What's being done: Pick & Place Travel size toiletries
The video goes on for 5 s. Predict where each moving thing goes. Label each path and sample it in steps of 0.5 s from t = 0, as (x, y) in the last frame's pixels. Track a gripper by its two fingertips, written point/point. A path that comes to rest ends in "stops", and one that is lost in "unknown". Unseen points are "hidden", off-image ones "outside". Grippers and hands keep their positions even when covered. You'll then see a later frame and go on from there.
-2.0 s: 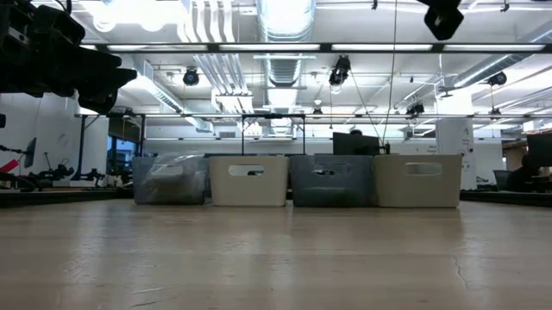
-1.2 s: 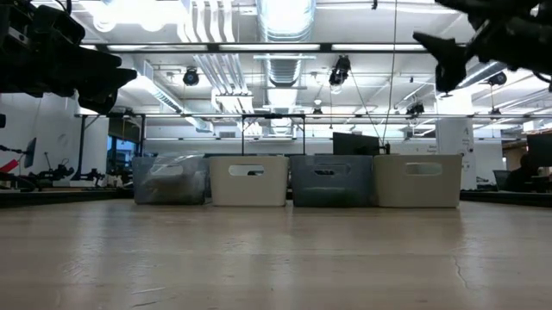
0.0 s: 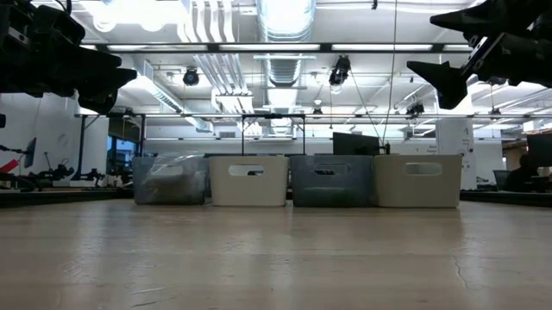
robot's right gripper: (426, 25)/(405, 66) (425, 28)/(407, 63) (433, 24)/(416, 55) (449, 10)/(431, 39) (444, 39)/(427, 60) (445, 56)/(425, 78) (447, 66)/(424, 87) (447, 66)/(424, 87) (445, 61)/(425, 80) (444, 54)/(426, 72) (441, 46)/(426, 60)

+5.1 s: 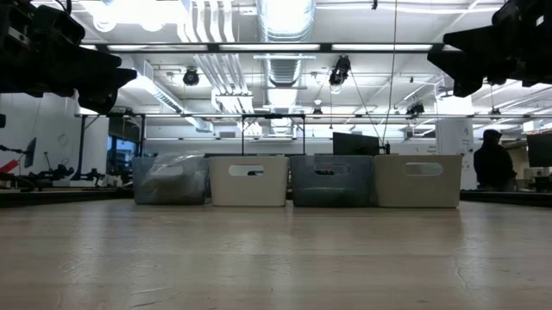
robot's right gripper: (441, 42)/(426, 58) (442, 40)/(426, 58) (442, 57)/(422, 78) (443, 55)/(421, 80) (442, 57)/(422, 79) (440, 59)/(423, 77) (439, 60)/(424, 76) (438, 61)/(425, 75) (439, 59)/(424, 77) (441, 58)/(422, 78) (443, 56)/(421, 80)

